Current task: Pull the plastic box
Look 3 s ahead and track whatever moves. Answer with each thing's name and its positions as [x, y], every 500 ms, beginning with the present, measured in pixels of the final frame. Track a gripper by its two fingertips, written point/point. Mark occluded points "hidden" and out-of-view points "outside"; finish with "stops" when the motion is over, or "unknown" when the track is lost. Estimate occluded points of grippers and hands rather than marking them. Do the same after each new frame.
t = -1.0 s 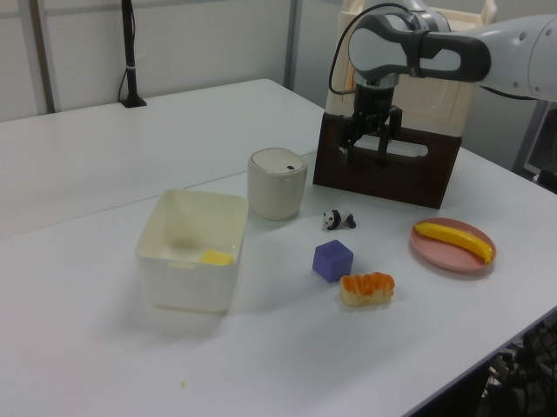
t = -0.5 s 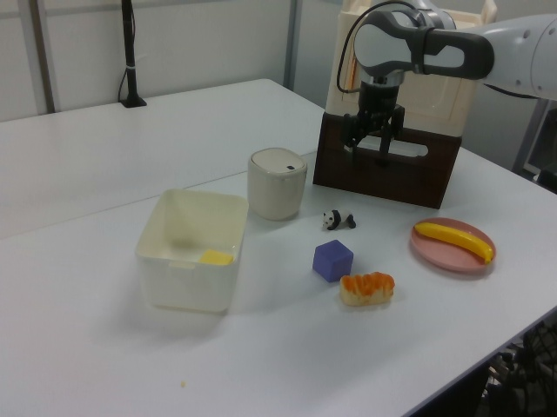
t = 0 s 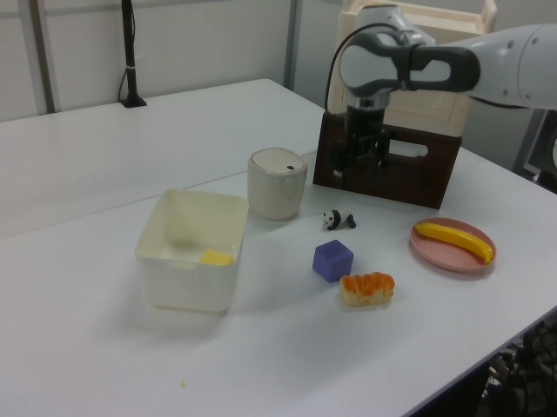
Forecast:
white plastic box: [192, 250] [192, 250] [192, 250] [192, 250] [213, 252] [226, 252] [226, 252]
yellow block: [215, 265] [215, 265] [215, 265] [215, 265] [233, 267] [245, 268] [245, 268]
gripper: [372, 178]/[342, 186] [337, 185]/[313, 195] [261, 194]/[251, 213] [219, 215]/[214, 242] [251, 221]/[250, 246] [277, 200]/[277, 222] [313, 163]/[286, 178]

